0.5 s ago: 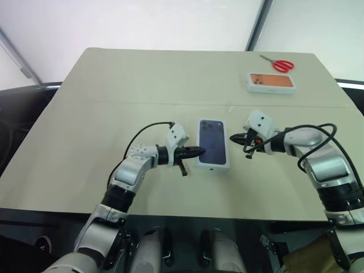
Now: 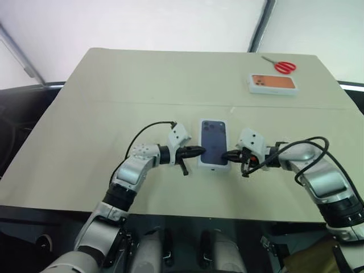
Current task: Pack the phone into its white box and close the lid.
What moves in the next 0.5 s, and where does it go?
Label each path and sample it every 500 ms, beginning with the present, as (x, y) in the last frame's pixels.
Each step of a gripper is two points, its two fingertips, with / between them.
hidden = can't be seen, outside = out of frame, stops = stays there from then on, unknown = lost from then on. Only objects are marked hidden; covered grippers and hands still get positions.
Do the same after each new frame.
left gripper: (205, 149)/(206, 150) (158, 118)/(171, 132)
right gripper: (222, 155)/(221, 158) (237, 127)/(225, 146)

